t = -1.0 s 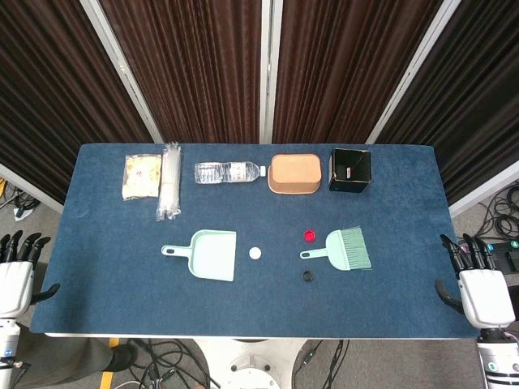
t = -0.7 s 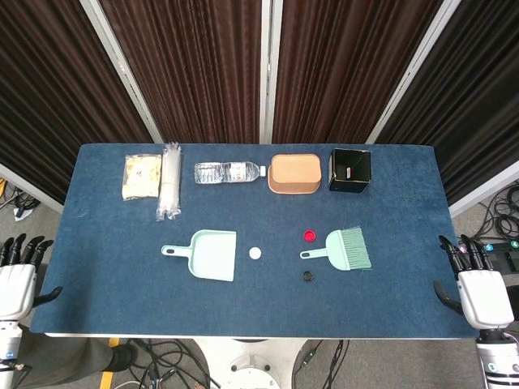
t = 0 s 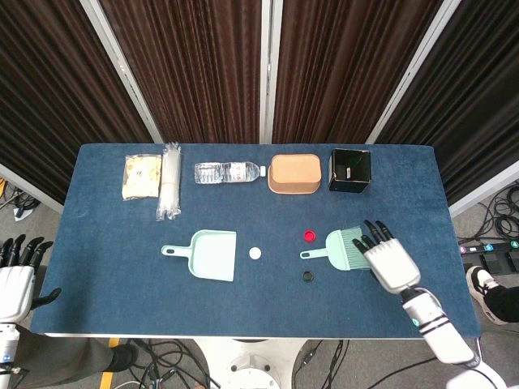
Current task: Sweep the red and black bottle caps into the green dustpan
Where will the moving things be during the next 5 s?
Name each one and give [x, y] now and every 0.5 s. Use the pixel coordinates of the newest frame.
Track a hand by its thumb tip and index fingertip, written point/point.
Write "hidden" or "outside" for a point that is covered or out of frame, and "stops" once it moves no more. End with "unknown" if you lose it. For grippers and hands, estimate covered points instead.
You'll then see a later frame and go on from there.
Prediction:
green hand brush: [341, 250] [341, 250] [341, 250] [341, 250] [342, 248] [346, 237] [353, 228] [361, 231] [360, 232] [353, 235] [327, 233]
left robot hand: [61, 289]/[54, 242] [62, 290]/[55, 242] [63, 290]/[56, 243] [65, 291]/[58, 244] [68, 289]/[62, 242] [92, 273]/[94, 229] [141, 264]/[149, 232] [173, 262]/[181, 237] [174, 261]/[183, 238] [175, 259]/[183, 237] [175, 256]/[185, 235]
right robot hand: [367, 264]/[354, 240] [325, 259]/[315, 239] [319, 257]/[309, 240] [318, 257]/[307, 239] [320, 255]/[309, 237] [331, 245]/[319, 224] [347, 237]/[338, 208] [355, 238]/[346, 209] [354, 240]/[345, 210] [347, 242]/[337, 213] [317, 236]/[310, 212]

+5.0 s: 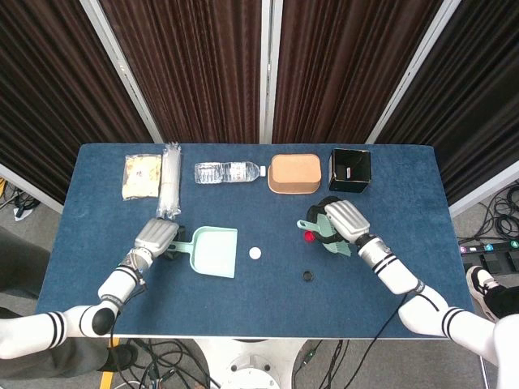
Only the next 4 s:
green dustpan: [207, 251] [213, 251] [219, 254] [224, 255] [228, 255] [235, 256] [241, 259] stops
green hand brush: [327, 233] [289, 243] [293, 253] [312, 265] [295, 266] [273, 261] [259, 258] [275, 251] [320, 248]
red bottle cap: [309, 236] hidden [274, 251] [274, 251] [274, 251] hidden hidden [249, 250] [249, 250]
black bottle cap: [308, 276] [308, 276] [308, 276] [308, 276] hidden hidden hidden [255, 271] [255, 271]
left robot hand: [175, 256]/[185, 235] [182, 255]/[192, 233] [188, 258]/[198, 235] [193, 258]/[203, 236] [198, 258]/[208, 236] [204, 259]/[215, 239] [211, 260]/[222, 240] [212, 256]/[224, 231] [188, 241]/[196, 210]
right robot hand: [317, 236]/[310, 212] [277, 247]/[271, 228] [282, 256]/[276, 237] [302, 270]/[296, 249] [283, 270]/[279, 250] [261, 264]/[256, 246] [249, 260]/[245, 243] [265, 256]/[260, 237] [310, 257]/[300, 238]

